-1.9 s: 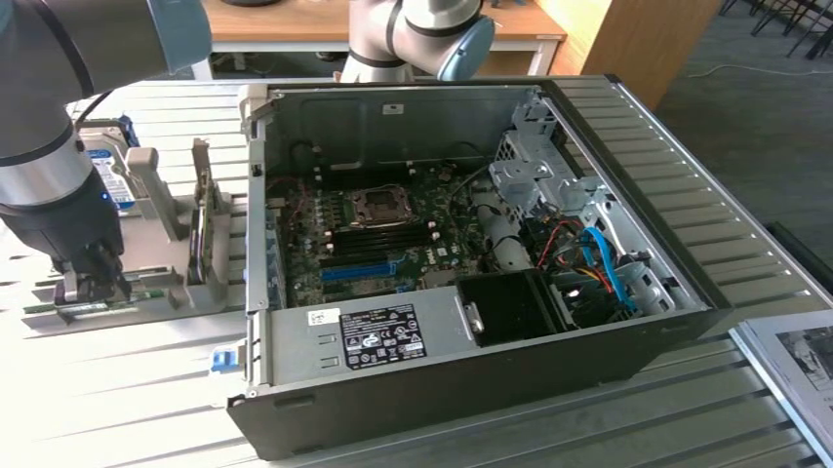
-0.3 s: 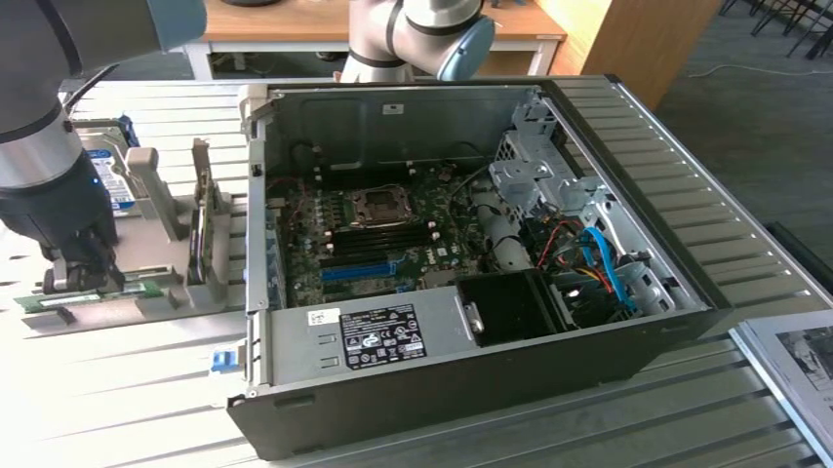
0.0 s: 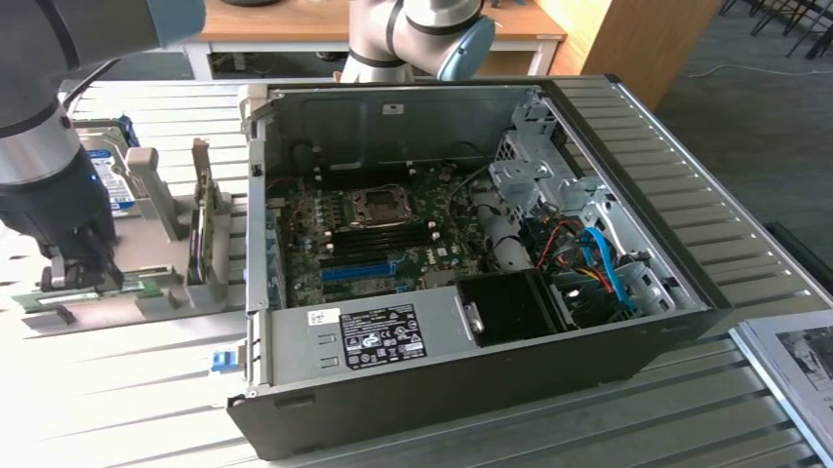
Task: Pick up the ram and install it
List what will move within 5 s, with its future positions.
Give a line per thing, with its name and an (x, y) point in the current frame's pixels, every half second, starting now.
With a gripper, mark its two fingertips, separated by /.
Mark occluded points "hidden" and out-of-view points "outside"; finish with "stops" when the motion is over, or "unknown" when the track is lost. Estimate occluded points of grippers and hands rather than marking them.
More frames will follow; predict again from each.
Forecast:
green RAM stick: (86, 294) (82, 289) (79, 285) (75, 282) (72, 278) (68, 274) (64, 268) (60, 262) (56, 257) (52, 252) (48, 247)
black robot gripper: (109, 290)/(111, 283) (107, 285)/(108, 279) (103, 281)/(105, 275) (100, 277)/(102, 270) (98, 273)/(99, 266) (94, 269)/(96, 262) (90, 263)/(92, 257) (86, 258)/(87, 252) (82, 253)/(83, 246) (78, 247)/(79, 241) (74, 242)/(75, 236)

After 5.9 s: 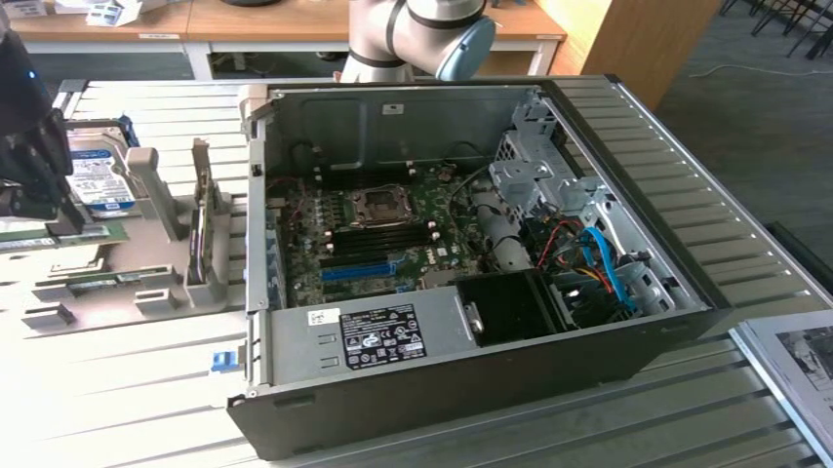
green RAM stick: (42, 238) (35, 230) (28, 221) (21, 212) (14, 203) (8, 196) (3, 189) (1, 182) (0, 177) stops
black robot gripper: (66, 233)/(68, 226) (60, 225)/(61, 218) (53, 216)/(55, 209) (47, 206)/(48, 200) (40, 197)/(42, 190) (34, 189)/(36, 183) (29, 182)/(30, 175) (24, 175)/(25, 168) (20, 169)/(21, 162) (20, 168)/(21, 161) (26, 167)/(27, 160)

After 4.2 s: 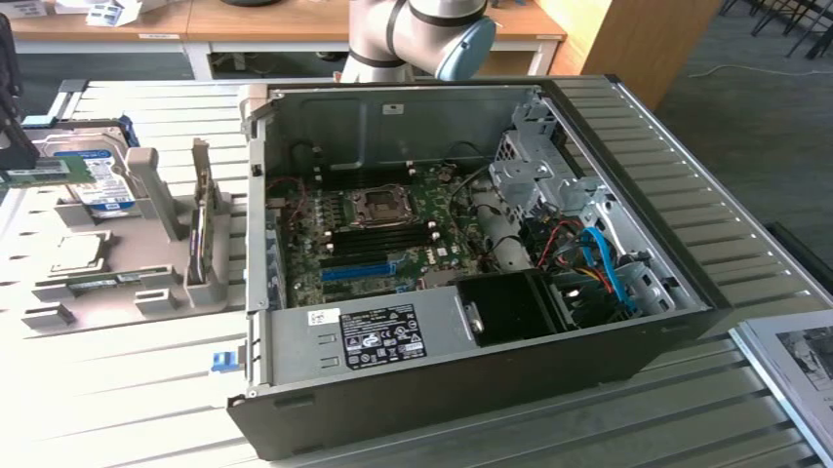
green RAM stick: (0, 175) (1, 175) (6, 174) (23, 173) (38, 172) (53, 171) (69, 170) (84, 169) (100, 168) (115, 167) (133, 165)
black robot gripper: (18, 168)/(19, 161) (22, 167)/(23, 161) (31, 166)/(33, 160) (50, 166)/(51, 159) (68, 164)/(69, 157) (83, 163)/(84, 156) (99, 162)/(100, 156) (116, 161)/(117, 155) (132, 161)/(134, 154) (149, 160)/(150, 154) (167, 159)/(168, 152)

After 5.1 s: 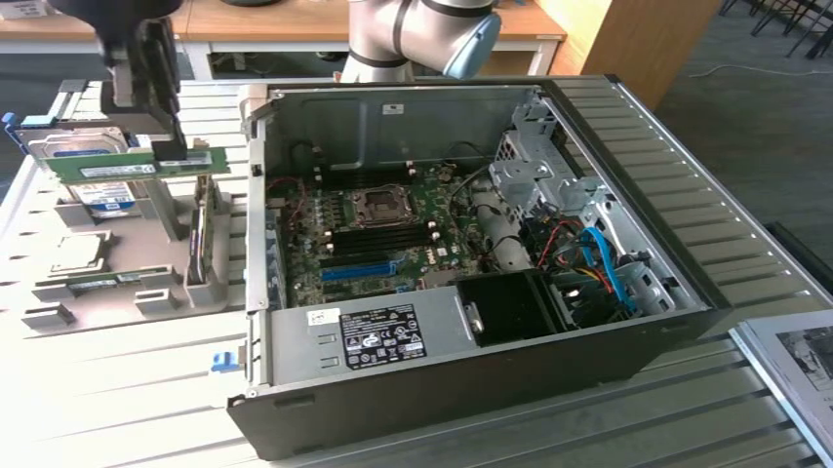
green RAM stick: (137, 165) (155, 164) (173, 163) (191, 162) (210, 162) (228, 161) (243, 160) (268, 158) (301, 156) (317, 155) (335, 154)
black robot gripper: (171, 159)/(172, 152) (188, 158)/(189, 151) (206, 157)/(207, 150) (224, 156)/(224, 149) (241, 154)/(241, 148) (258, 153)/(258, 147) (273, 152)/(273, 146) (299, 151)/(299, 144) (332, 148)/(332, 142) (350, 147)/(350, 141) (367, 146)/(367, 140)

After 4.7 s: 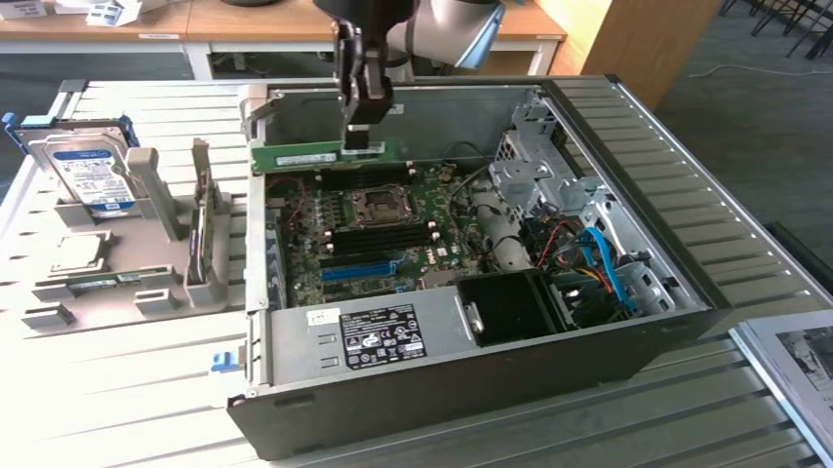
green RAM stick: (324, 155) (342, 154) (357, 153) (369, 153) (381, 152) (390, 153) (390, 156) (389, 159) (389, 165) (388, 170) (388, 174)
black robot gripper: (357, 147)/(357, 140) (375, 146)/(374, 140) (390, 145)/(388, 139) (401, 145)/(400, 139) (413, 145)/(411, 138) (422, 145)/(420, 139) (421, 149)/(420, 142) (421, 153)/(419, 146) (420, 157)/(419, 151) (419, 163)/(418, 156) (419, 167)/(417, 161)

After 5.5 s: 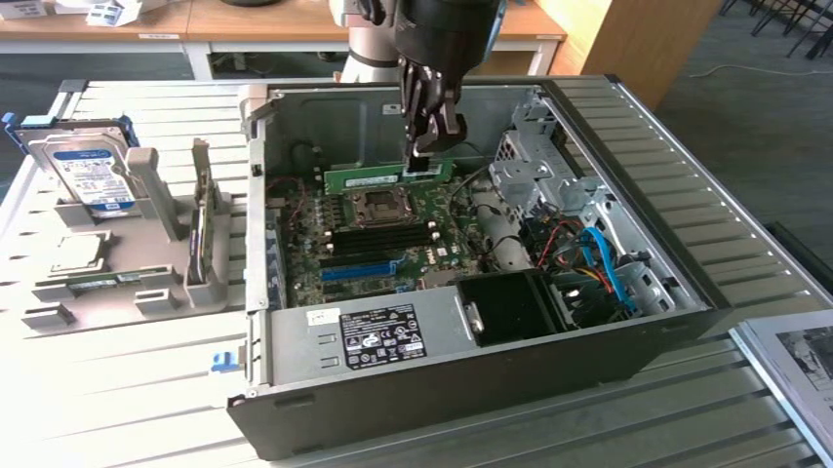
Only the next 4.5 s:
green RAM stick: (388, 177) (387, 175) (386, 172) (385, 170) stops
black robot gripper: (418, 170)/(416, 164) (417, 168)/(416, 162) (416, 166)/(415, 159) (415, 163)/(414, 157) stops

